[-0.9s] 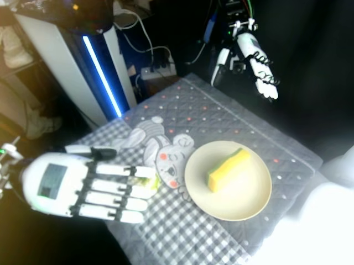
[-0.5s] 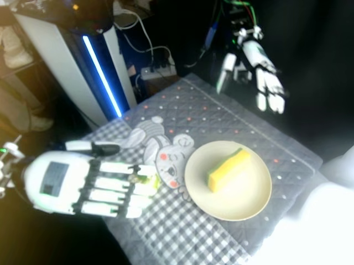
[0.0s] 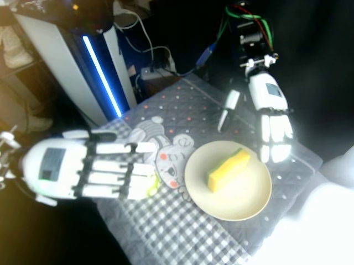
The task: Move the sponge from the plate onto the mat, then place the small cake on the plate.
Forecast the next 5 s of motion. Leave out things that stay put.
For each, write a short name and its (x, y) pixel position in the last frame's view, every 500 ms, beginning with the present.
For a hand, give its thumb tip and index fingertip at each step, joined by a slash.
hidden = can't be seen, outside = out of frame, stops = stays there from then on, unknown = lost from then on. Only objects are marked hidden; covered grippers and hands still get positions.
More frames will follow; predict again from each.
yellow sponge: (228, 170) (228, 170) (220, 146) (212, 123) (208, 113) (205, 110) (202, 108) stops
small green cake: (144, 182) (144, 182) (144, 182) (144, 182) (144, 182) (144, 182) hidden hidden (144, 182) (141, 179) (137, 177)
left hand: (116, 136)/(155, 147) (117, 135)/(157, 146) (118, 135)/(158, 147) (120, 135)/(158, 148) (120, 135)/(158, 149) (119, 138)/(158, 153) (126, 139)/(167, 150) (136, 147)/(180, 157) (134, 162)/(177, 173) (131, 167)/(167, 179) (129, 168)/(156, 182)
right hand: (219, 131)/(264, 162) (216, 150)/(250, 184) (213, 128)/(236, 156) (209, 106)/(221, 128) (205, 101)/(217, 117) (196, 101)/(220, 121) (188, 92)/(224, 109) (191, 84)/(239, 89) (195, 83)/(246, 86) (196, 84)/(247, 89) (196, 85)/(246, 92)

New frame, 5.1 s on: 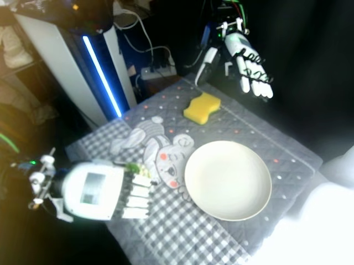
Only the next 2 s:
small green cake: (137, 176) (183, 166) (216, 174) (229, 179) (235, 183)
left hand: (128, 168)/(154, 183) (176, 159)/(209, 172) (206, 165)/(239, 180) (197, 164)/(244, 179) (181, 162)/(242, 177)
right hand: (196, 85)/(246, 92) (196, 88)/(243, 96) (192, 90)/(236, 102) (193, 89)/(239, 100) (195, 87)/(243, 98)

